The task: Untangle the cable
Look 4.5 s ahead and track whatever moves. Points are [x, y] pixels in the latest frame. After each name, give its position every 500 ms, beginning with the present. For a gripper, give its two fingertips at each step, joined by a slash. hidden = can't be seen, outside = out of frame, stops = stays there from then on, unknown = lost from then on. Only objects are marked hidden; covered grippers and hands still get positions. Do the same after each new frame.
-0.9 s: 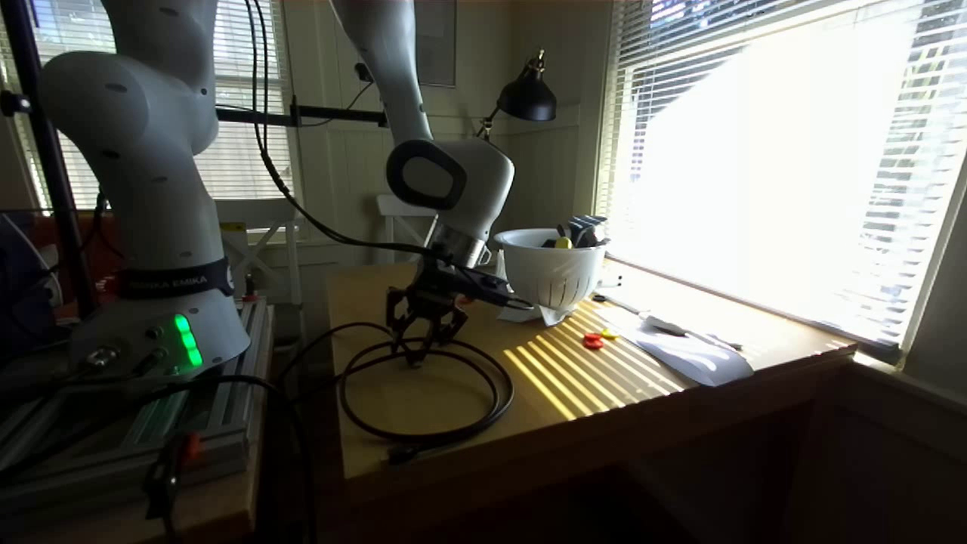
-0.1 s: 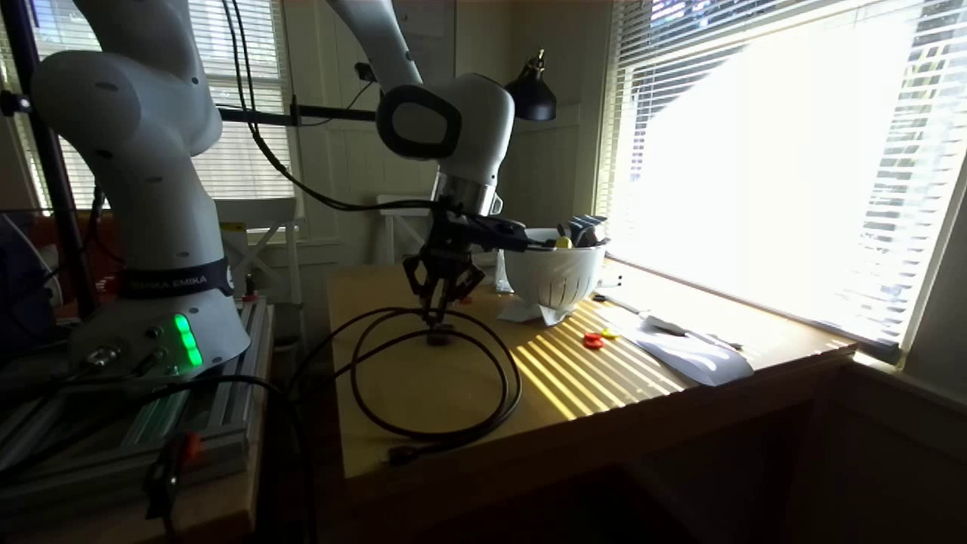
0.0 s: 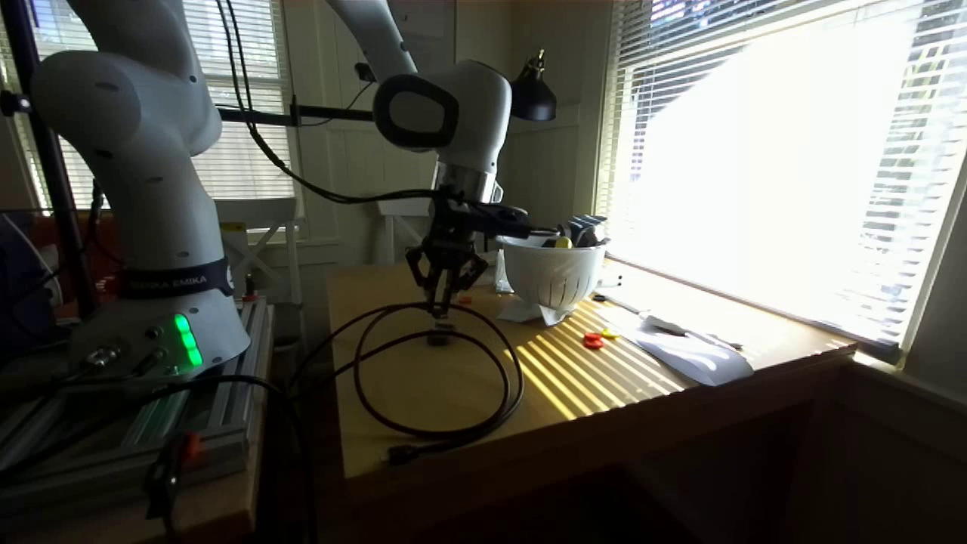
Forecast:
black cable: [425, 379] [458, 338] [464, 313] [462, 282] [467, 261] [481, 258] [497, 261] [515, 265] [508, 280] [485, 330]
gripper: [443, 313]/[430, 312] [494, 245]/[482, 248] [476, 179]/[464, 178] [468, 62]/[455, 65] [477, 20]/[463, 25] [505, 11]/[491, 18] [569, 15]/[558, 22] [581, 29]/[571, 35] [564, 91]/[555, 89] [555, 137]/[547, 132]

